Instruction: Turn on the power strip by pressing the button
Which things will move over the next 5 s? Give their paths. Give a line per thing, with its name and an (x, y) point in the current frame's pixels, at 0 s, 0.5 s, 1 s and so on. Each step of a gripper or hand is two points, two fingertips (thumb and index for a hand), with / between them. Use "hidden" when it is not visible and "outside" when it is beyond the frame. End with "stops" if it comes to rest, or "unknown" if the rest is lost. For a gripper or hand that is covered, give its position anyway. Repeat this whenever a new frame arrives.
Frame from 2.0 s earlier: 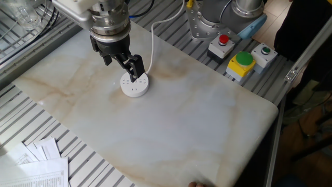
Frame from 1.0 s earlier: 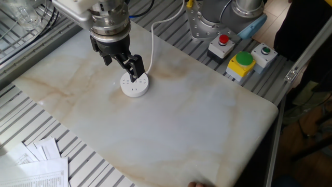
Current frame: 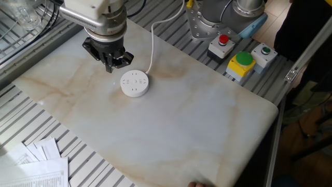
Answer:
hand on the right: outside outside outside outside outside (251, 165)/(240, 136) (212, 151)/(198, 118) (226, 157)/(229, 150) (227, 159)/(229, 149) (228, 156)/(229, 151) (229, 159)/(223, 149)

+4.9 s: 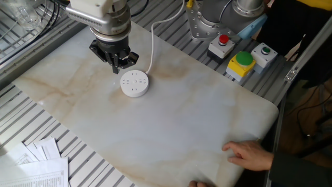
gripper: (118, 70)/(117, 70) (116, 68)/(116, 68) (112, 67)/(112, 66) (110, 67)/(109, 67) (110, 67)/(109, 67) (116, 65)/(116, 64) (119, 64)/(119, 63) (123, 61)/(123, 61) (125, 70)/(124, 70) (130, 77)/(117, 76) (134, 72)/(108, 74)

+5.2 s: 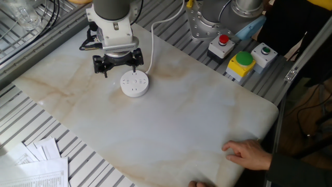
gripper: (133, 70)/(108, 75) (136, 69)/(110, 75) (134, 69)/(108, 75) (131, 71)/(105, 76) (128, 75)/(102, 81) (129, 78)/(105, 84) (132, 79)/(108, 86) (133, 80)/(109, 86) (133, 81)/(109, 87) (133, 83)/(109, 89) (133, 84)/(110, 90)

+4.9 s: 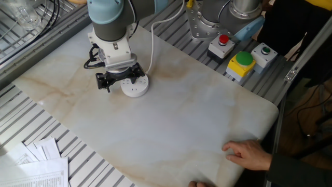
gripper: (133, 84)/(110, 90) (134, 83)/(110, 89) (134, 80)/(110, 87) (134, 79)/(110, 86) (134, 80)/(111, 87) (134, 81)/(110, 88) (133, 82)/(110, 89) (133, 85)/(110, 92) (134, 84)/(111, 91) (130, 81)/(119, 85) (125, 78)/(124, 78)

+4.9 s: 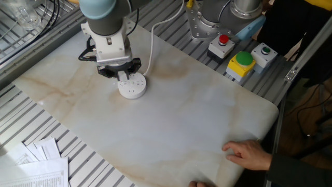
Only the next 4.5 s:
gripper: (124, 78)/(124, 78) (130, 80)/(129, 80) (131, 80)/(131, 80) (131, 80)/(131, 80) (132, 81)/(131, 81) (132, 83)/(132, 83) (134, 81)/(134, 81) (131, 77)/(130, 77) (126, 84)/(125, 84) (122, 89)/(122, 89)

